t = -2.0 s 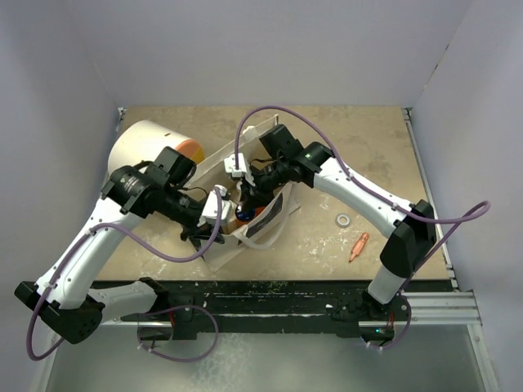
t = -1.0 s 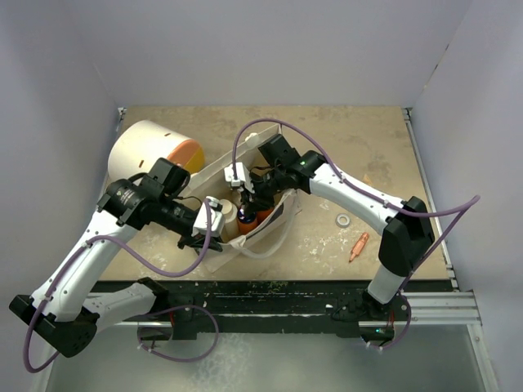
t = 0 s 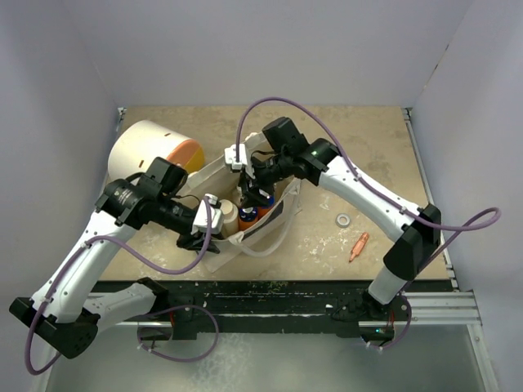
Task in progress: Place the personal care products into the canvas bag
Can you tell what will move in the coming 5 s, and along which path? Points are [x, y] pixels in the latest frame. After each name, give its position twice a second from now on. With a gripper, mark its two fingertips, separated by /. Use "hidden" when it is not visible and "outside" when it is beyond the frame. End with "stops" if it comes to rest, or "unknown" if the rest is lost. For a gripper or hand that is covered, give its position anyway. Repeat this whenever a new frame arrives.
beige tube: hidden [363, 190] [363, 190] [363, 190] [363, 190] [363, 190] [362, 194] [364, 173] [355, 144] [310, 136] [253, 156]
robot's left gripper: [224, 240]/[221, 251] [222, 229]/[216, 253] [210, 202]/[211, 232] [190, 178]/[202, 206] [180, 173]/[196, 201] [176, 171]/[194, 201] [171, 168]/[192, 199] [169, 168]/[191, 198] [172, 176]/[189, 206] [176, 183]/[184, 216] [187, 188]/[189, 218]
robot's right gripper: [241, 206]/[238, 186] [255, 169]/[257, 145] [307, 140]/[322, 117] [356, 160]/[380, 148] [360, 182]/[382, 172] [361, 189]/[374, 183] [363, 190]/[367, 188] [368, 179]/[370, 178] [367, 141]/[369, 139] [321, 128]/[323, 125] [259, 151]/[259, 148]

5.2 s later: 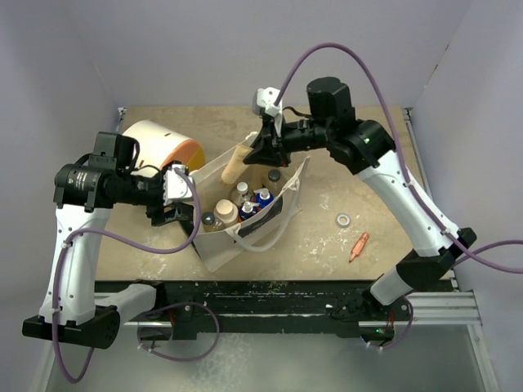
beige tube: [236, 164] [212, 186] [202, 199] [199, 207] hidden hidden hidden hidden hidden hidden hidden
robot's left gripper: [190, 189]/[190, 216] [191, 203]/[191, 213] [190, 210]/[190, 211] [188, 212]/[188, 213] [185, 212]/[185, 213] [183, 213]/[183, 214] [183, 214]/[183, 214] [181, 216]/[181, 225] [182, 220]/[182, 220] [180, 222]/[180, 222] [179, 223]/[179, 223]
robot's right gripper: [243, 159]/[243, 156] [210, 186]/[210, 183] [198, 199]/[198, 197] [191, 211]/[191, 208] [190, 221]/[190, 218] [190, 225]/[190, 223] [189, 228]/[190, 226] [190, 229]/[190, 227] [190, 230]/[191, 228] [189, 232]/[189, 230] [188, 235]/[189, 230]

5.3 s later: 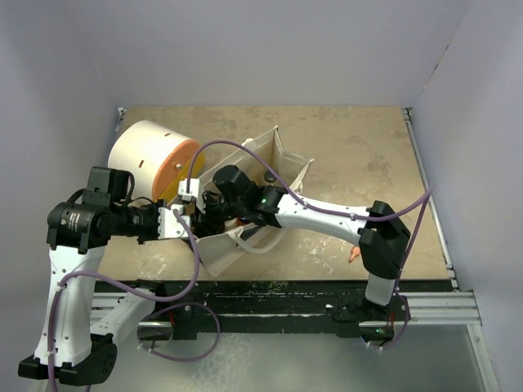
robot's left gripper: [180, 225]/[180, 225] [180, 225]/[180, 225] [180, 224]/[180, 224] [180, 224]/[180, 224] [178, 213]/[180, 230] [167, 183]/[181, 219] [129, 149]/[163, 171] [108, 133]/[150, 141] [98, 139]/[141, 142] [96, 147]/[140, 150] [103, 152]/[145, 157]
robot's right gripper: [191, 239]/[192, 227] [192, 239]/[194, 220] [191, 235]/[191, 216] [202, 221]/[201, 201] [228, 186]/[230, 164] [297, 135]/[310, 116] [360, 118]/[395, 108] [374, 125]/[412, 118] [380, 131]/[421, 122] [388, 151]/[431, 142] [392, 152]/[436, 145]

